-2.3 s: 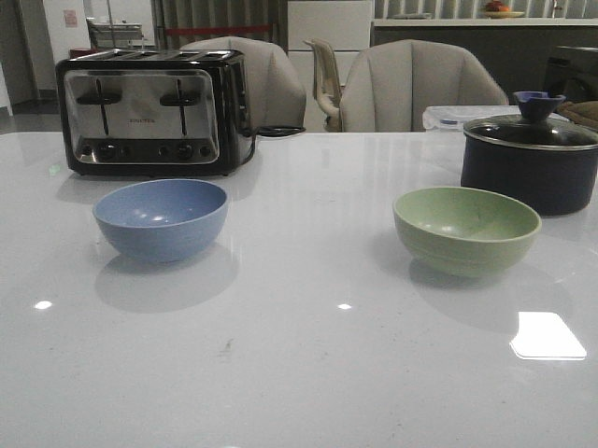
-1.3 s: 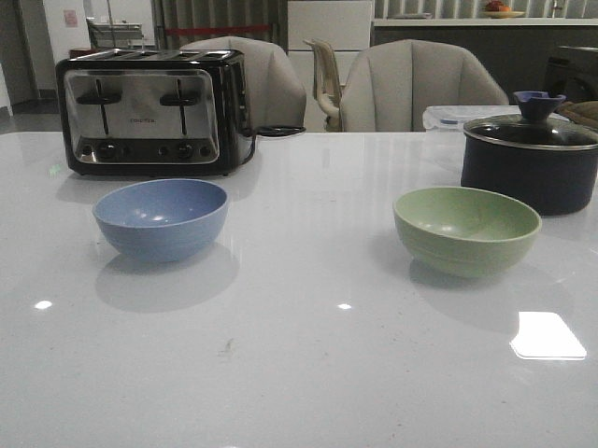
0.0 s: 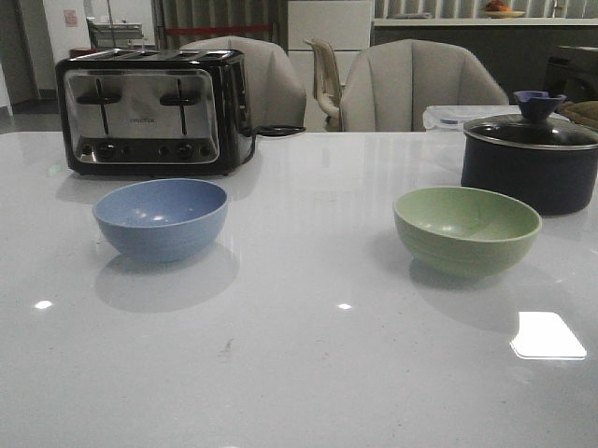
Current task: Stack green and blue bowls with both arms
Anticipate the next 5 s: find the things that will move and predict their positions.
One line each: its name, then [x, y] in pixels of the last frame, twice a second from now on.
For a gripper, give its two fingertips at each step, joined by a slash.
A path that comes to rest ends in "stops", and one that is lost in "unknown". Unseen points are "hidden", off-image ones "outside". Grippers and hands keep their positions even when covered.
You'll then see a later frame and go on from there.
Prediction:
green bowl: [467, 231] [467, 231] [467, 231] [467, 231] [467, 231] [467, 231] [434, 210] [370, 187] [326, 246] stops
robot's right gripper: outside outside outside outside [527, 195]/outside [492, 243]/[547, 245] [505, 235]/[524, 236] [410, 182]/[428, 182] [365, 240]/[384, 238] [363, 181]/[406, 177] [506, 96]/[564, 85]

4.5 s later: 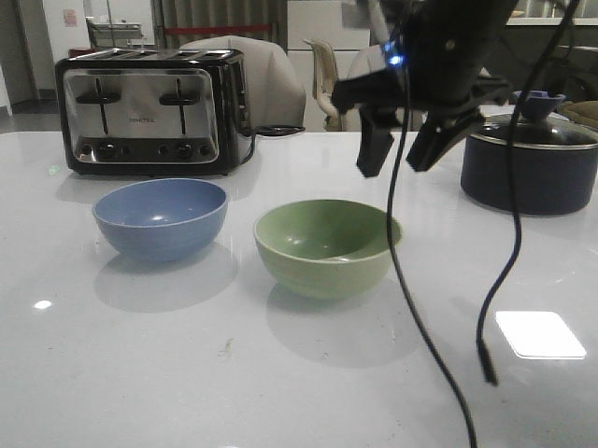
blue bowl: [161, 220] [161, 220] [161, 220] [161, 220] [155, 216] [149, 211] [163, 206] [256, 202] [326, 202] [320, 218] [320, 218]
robot's left gripper: outside outside outside outside/[5, 118] [63, 194]/[116, 201] [98, 220]/[117, 223] [95, 161]/[107, 162] [199, 108]/[210, 107] [269, 191]/[284, 193] [237, 109]/[280, 115] outside
robot's right gripper: [364, 178]/[407, 174] [510, 96]/[568, 85] outside stops

